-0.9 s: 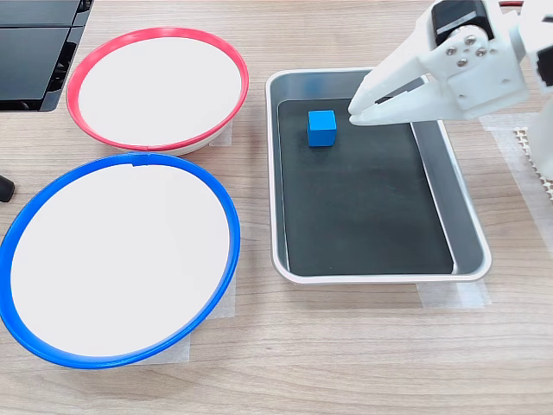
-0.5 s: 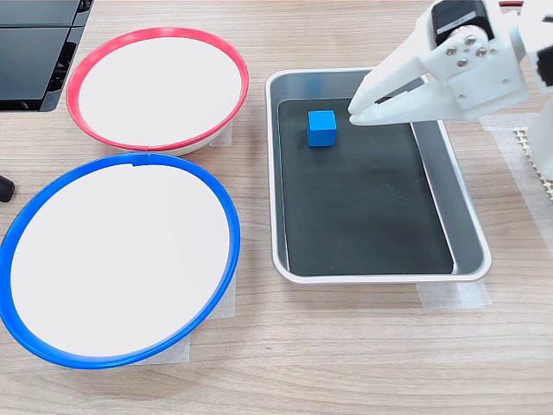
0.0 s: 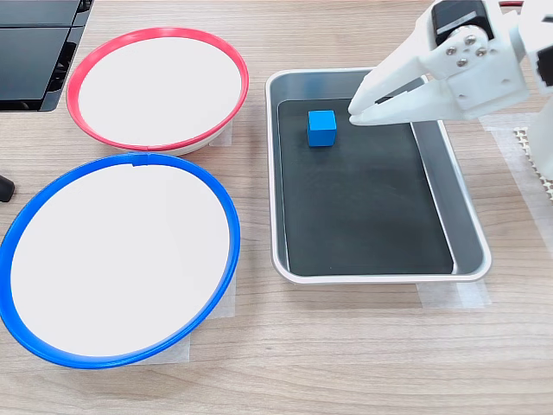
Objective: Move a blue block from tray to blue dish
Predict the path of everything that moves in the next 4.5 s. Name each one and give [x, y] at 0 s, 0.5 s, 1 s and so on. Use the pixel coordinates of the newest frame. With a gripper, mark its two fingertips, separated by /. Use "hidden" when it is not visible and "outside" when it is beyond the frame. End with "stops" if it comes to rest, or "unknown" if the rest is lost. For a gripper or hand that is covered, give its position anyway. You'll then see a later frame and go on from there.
blue block: [321, 128] [321, 128] [321, 128] [321, 128] [276, 143] [200, 169] [135, 203] [115, 265] [113, 289] [113, 289]
white robot gripper: [350, 112]/[351, 120] [362, 106]/[365, 115] [343, 121]/[345, 116] [323, 137]/[326, 117] [266, 152]/[280, 136] [184, 167]/[216, 166] [108, 181]/[164, 198] [96, 158]/[173, 196] [236, 60]/[242, 74] [343, 128]/[344, 137]

